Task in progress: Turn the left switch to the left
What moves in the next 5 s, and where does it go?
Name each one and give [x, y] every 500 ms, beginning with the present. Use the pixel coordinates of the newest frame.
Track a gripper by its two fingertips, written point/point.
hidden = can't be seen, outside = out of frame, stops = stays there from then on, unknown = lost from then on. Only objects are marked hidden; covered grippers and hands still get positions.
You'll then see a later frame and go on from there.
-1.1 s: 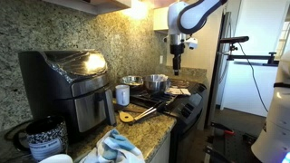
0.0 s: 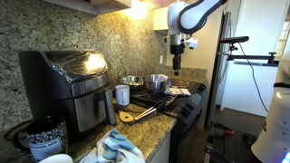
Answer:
gripper: [178, 69]/[176, 75] [180, 70]/[178, 76] [186, 79]/[182, 85] [191, 92]/[185, 96] [192, 99]/[186, 105] [192, 104]/[187, 110] [193, 105]/[189, 111] [193, 106]/[191, 112] [191, 105]/[190, 111] [190, 105]/[189, 111] [188, 105]/[187, 111]

